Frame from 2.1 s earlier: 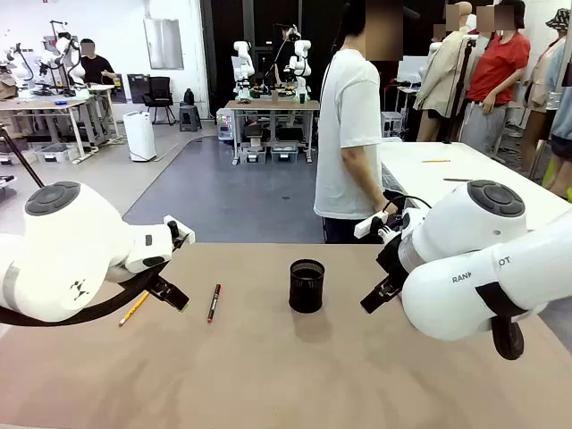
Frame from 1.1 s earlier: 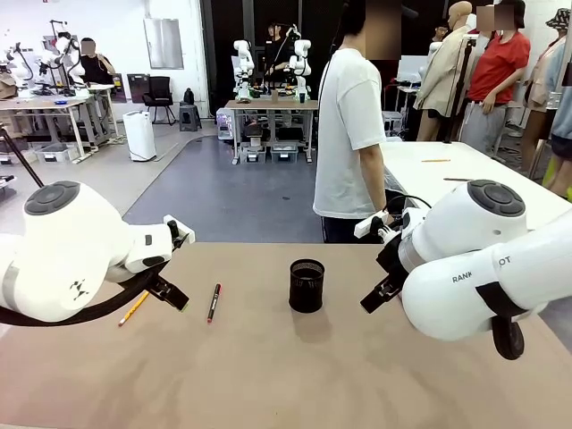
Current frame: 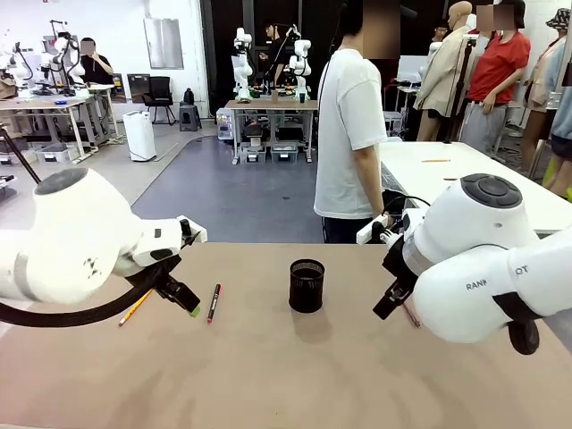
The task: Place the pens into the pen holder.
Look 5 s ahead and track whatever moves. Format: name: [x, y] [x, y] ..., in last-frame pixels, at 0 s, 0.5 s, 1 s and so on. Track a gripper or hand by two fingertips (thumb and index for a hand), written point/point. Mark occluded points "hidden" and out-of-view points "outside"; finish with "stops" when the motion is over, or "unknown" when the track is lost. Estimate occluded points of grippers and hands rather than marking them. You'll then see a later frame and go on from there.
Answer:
robot's left gripper: [196, 312]/[169, 294] [186, 277]/[164, 264] [189, 280]/[167, 266] [190, 280]/[168, 266] [194, 258]/[180, 246] [164, 226]/[160, 211] [137, 223]/[137, 204] [130, 205]/[129, 186] [134, 187]/[130, 171] [135, 178]/[130, 161] [135, 178]/[130, 161]
robot's right gripper: [405, 289]/[379, 315] [421, 296]/[392, 328] [423, 296]/[394, 327] [417, 298]/[387, 328] [390, 278]/[360, 300] [409, 235]/[384, 255] [443, 200]/[421, 215] [467, 188]/[449, 201] [467, 190]/[456, 204] [460, 200]/[451, 215] [461, 202]/[452, 218]

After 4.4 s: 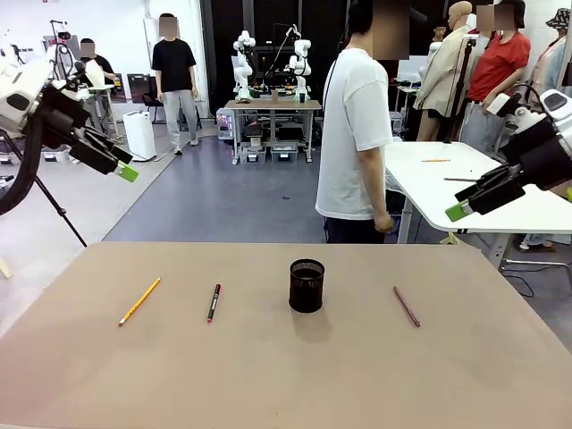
short yellow pencil: [436, 161] [436, 161] [436, 161] [436, 161] [436, 161] [436, 161] [436, 161] [431, 155] [421, 145] [411, 137] [408, 138]
hand on the left: [393, 225]/[389, 231] [394, 226]/[390, 232] [395, 227]/[390, 233] [395, 227]/[391, 233] [396, 228]/[391, 234] [394, 228]/[389, 234] [389, 229]/[385, 235] [395, 207]/[391, 212] [406, 170]/[404, 175] [414, 140]/[413, 144] [423, 146]/[423, 149]
hand on the right: outside outside outside outside outside outside [433, 155]/[443, 157] [429, 149]/[438, 152] [424, 141]/[430, 144] [417, 134]/[421, 138] [411, 135]/[414, 139]
robot's left gripper: [135, 177]/[131, 160] [135, 178]/[130, 161] [135, 177]/[130, 161] [134, 180]/[130, 163] [131, 234]/[122, 213] [132, 257]/[111, 236] [134, 259]/[113, 239] [141, 277]/[118, 257] [144, 293]/[119, 276] [158, 295]/[132, 283] [162, 294]/[135, 283]

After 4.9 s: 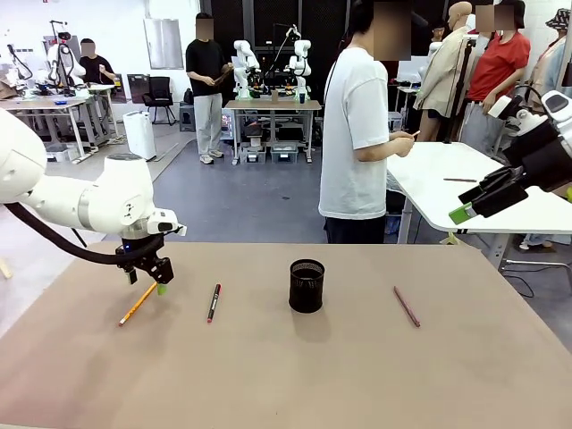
long yellow pencil: [139, 302] [139, 302] [140, 302] [140, 302] [164, 289] [198, 251] [221, 230] [244, 209] [276, 215] [297, 220] [309, 223]
maroon pen: [460, 181] [460, 181] hidden hidden [401, 139] hidden hidden [399, 137] [399, 136] [400, 136] [395, 139]
short yellow pencil: [408, 138] hidden hidden hidden [401, 137] hidden hidden [401, 134] [400, 134] [401, 135] [396, 138]
hand on the left: [414, 139]/[413, 144] [460, 171]/[466, 169] [441, 154]/[444, 155] [421, 137]/[422, 142] [406, 137]/[408, 141] [478, 189]/[487, 190] [445, 165]/[451, 167] [412, 141]/[414, 144] [401, 141]/[404, 144] stops
robot's left gripper: [160, 294]/[134, 283] [166, 295]/[139, 286] [160, 295]/[146, 290] [154, 293]/[152, 292] [179, 277]/[178, 276] [210, 237]/[209, 237] [247, 190]/[246, 189] [252, 188]/[251, 187] [280, 196]/[280, 194] [301, 208]/[300, 206] [311, 210]/[311, 208]

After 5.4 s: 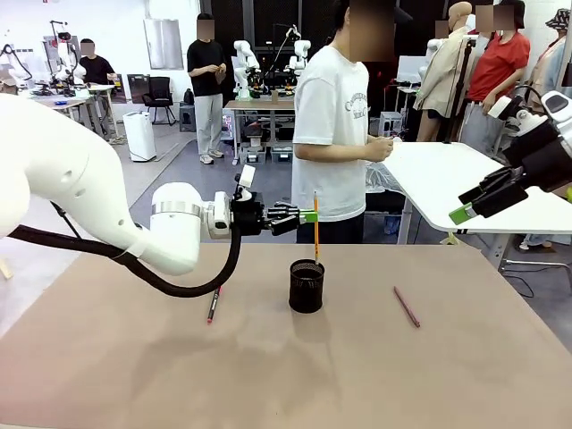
long yellow pencil: [316, 228] [307, 268] [296, 273] stops
maroon pen: [383, 144] [365, 150] [343, 159] [320, 193] [296, 227] [299, 265] [303, 278] stops
short yellow pencil: [384, 143] [365, 150] [342, 159] [361, 168] [379, 176] [383, 185] [364, 185] [347, 189] [333, 213] [318, 242] [304, 271]
black and red marker: hidden [365, 152] [341, 159] [359, 167] [378, 175] [381, 185] [366, 186] [364, 192] [358, 194] [350, 194] [342, 194]
hand on the left: [390, 140]/[393, 145] [366, 146]/[369, 150] [335, 147]/[338, 152] [311, 176]/[311, 182] [287, 205]/[284, 213] [296, 234]/[287, 240] [338, 191]/[335, 203] [337, 182]/[335, 191] [335, 185]/[334, 193] [337, 187]/[336, 196] [338, 190]/[339, 199]
hand on the right: [385, 139]/[391, 142] [369, 146]/[367, 156] [345, 154]/[338, 163] [361, 161]/[356, 172] [377, 169]/[374, 181] [379, 180]/[380, 189] [364, 178]/[359, 186] [360, 185]/[356, 195] [356, 188]/[352, 198] [351, 190]/[347, 199] [346, 192]/[342, 200]
robot's left gripper: [317, 217]/[317, 215] [313, 223]/[312, 215] [296, 221]/[294, 206] [262, 218]/[260, 201] [221, 221]/[218, 202] [195, 226]/[192, 208] [180, 221]/[177, 205] stops

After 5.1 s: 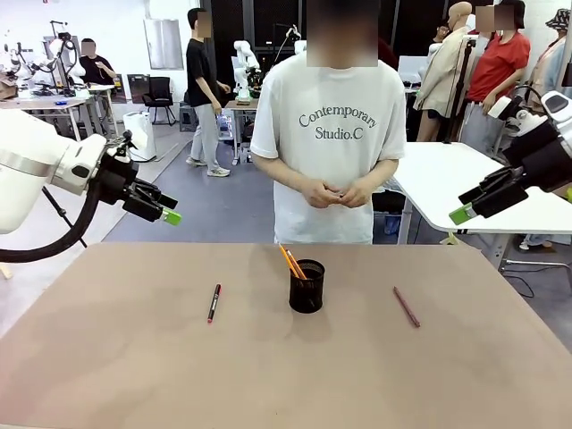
black and red marker: [341, 194] [326, 199] [310, 228] [301, 269] [302, 273] [303, 278] stops
hand on the left: [339, 190]/[340, 199] [319, 190]/[319, 198] [302, 211]/[300, 218] [294, 241]/[289, 249] [293, 241]/[287, 248] [292, 241]/[286, 248] outside outside outside outside outside
hand on the right: [345, 192]/[341, 200] [349, 196]/[356, 210] [356, 202]/[366, 216] [365, 211]/[371, 221] [374, 223]/[379, 232] [383, 235]/[388, 242] outside outside outside outside outside
robot's right gripper: [462, 203]/[453, 218] [462, 203]/[453, 218] [462, 203]/[453, 218] [462, 203]/[453, 218] [449, 214]/[438, 229] [437, 224]/[418, 237] [434, 241]/[410, 253] [433, 247]/[408, 259] [429, 257]/[403, 271] [426, 275]/[397, 288] [415, 281]/[384, 289]

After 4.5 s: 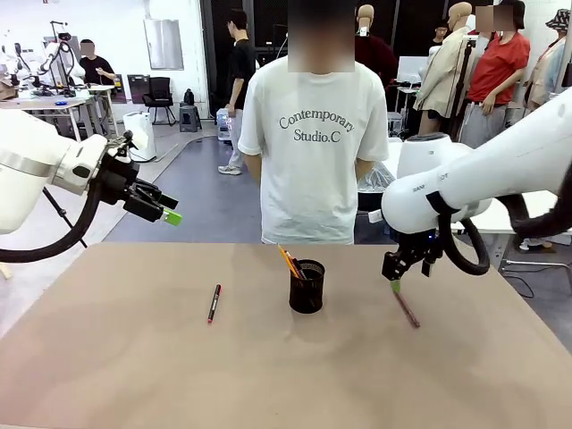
maroon pen: [407, 307] [407, 307] [407, 307] [407, 307] [407, 307] [406, 307] [405, 307] [401, 306] [371, 261] [361, 224] [376, 218]
robot's right gripper: [426, 275]/[397, 288] [415, 281]/[384, 289] [415, 282]/[384, 291] [415, 288]/[385, 296] [417, 290]/[386, 297] [406, 294]/[384, 296] [398, 294]/[391, 295] [393, 293]/[389, 293] [359, 244]/[356, 244] [349, 189]/[348, 189] [370, 199]/[370, 200]

